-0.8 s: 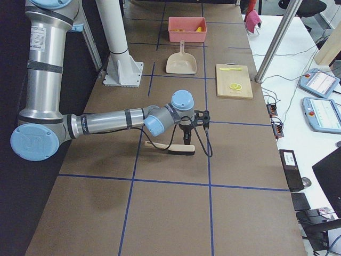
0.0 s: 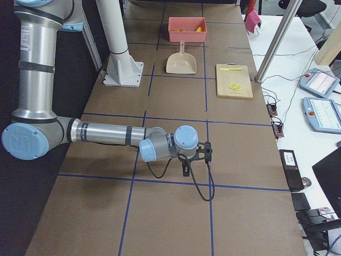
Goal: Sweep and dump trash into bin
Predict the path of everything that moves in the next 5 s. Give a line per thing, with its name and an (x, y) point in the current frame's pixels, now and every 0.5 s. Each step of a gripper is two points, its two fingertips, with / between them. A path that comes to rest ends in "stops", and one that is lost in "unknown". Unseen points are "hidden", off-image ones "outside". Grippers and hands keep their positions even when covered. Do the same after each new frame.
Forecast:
robot's right gripper: (187, 153)/(187, 170) (185, 164)/(184, 183) (184, 165)/(183, 185) (184, 169)/(183, 189) (185, 172)/(184, 192) stops

